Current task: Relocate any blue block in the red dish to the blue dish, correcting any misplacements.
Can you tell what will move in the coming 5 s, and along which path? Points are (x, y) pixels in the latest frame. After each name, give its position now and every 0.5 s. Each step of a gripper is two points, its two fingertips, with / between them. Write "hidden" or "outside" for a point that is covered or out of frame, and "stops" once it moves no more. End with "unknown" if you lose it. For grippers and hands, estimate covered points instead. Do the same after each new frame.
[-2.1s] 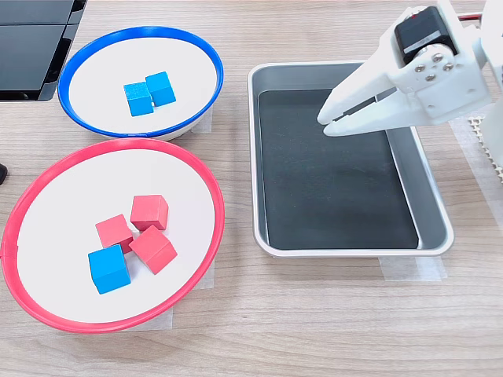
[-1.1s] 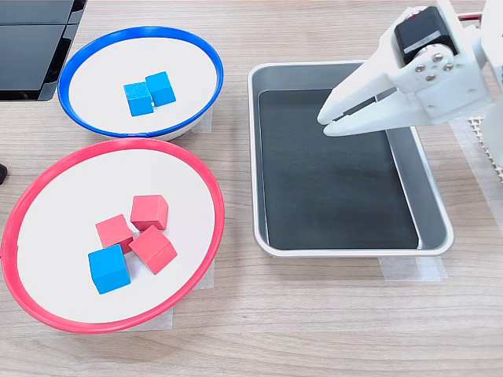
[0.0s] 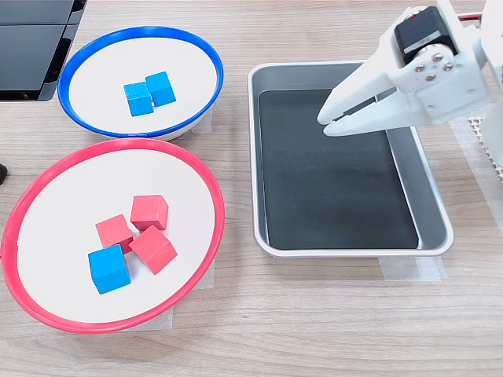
blue cube: (109, 269) (109, 269) (109, 269) (109, 269) (109, 269) (109, 269) (109, 269) (109, 269) (118, 266) (138, 259) (146, 256)
red cube: (153, 250) (153, 250) (153, 250) (153, 250) (153, 250) (153, 250) (155, 248) (164, 237) (171, 228) (179, 215) hidden
gripper: (305, 147)/(305, 147) (304, 154)/(304, 154) (282, 120)/(283, 112) (152, 217)/(156, 194) (119, 279)/(124, 254) (126, 297)/(130, 272) (120, 297)/(127, 270) (123, 295)/(130, 267) (131, 293)/(135, 272) (160, 282)/(161, 268) (172, 279)/(171, 264)

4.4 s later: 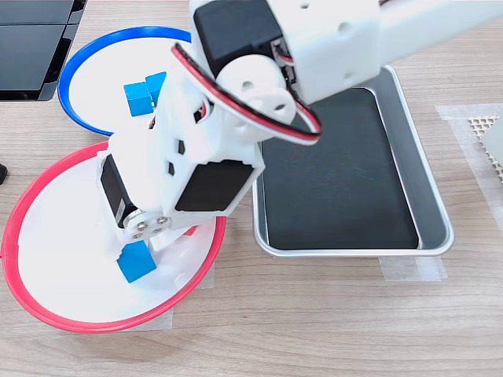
blue cube: (136, 260) (145, 257) (152, 251) (124, 253) (116, 209) (121, 134) (126, 60) (157, 39) (163, 81) (161, 93) (153, 108)
red cube: hidden (116, 236) (114, 237) hidden hidden hidden (108, 229) stops
red cube: (179, 215) hidden hidden hidden hidden hidden (171, 207) stops
gripper: (158, 283)/(159, 267) (169, 280)/(168, 265) (175, 278)/(174, 272) (145, 283)/(145, 281) (122, 288)/(122, 287) (98, 273)/(98, 272) (98, 94)/(98, 93) (164, 64)/(164, 63) (163, 113)/(164, 112) (158, 119)/(158, 119) (161, 124)/(172, 109)

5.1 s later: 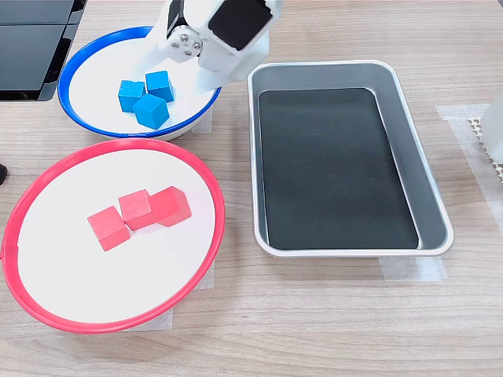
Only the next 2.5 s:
gripper: (162, 124)/(174, 107) (142, 79)/(143, 79) (275, 124)/(275, 124) (307, 143)/(307, 143) (304, 154)/(304, 153) (304, 153)/(304, 153)

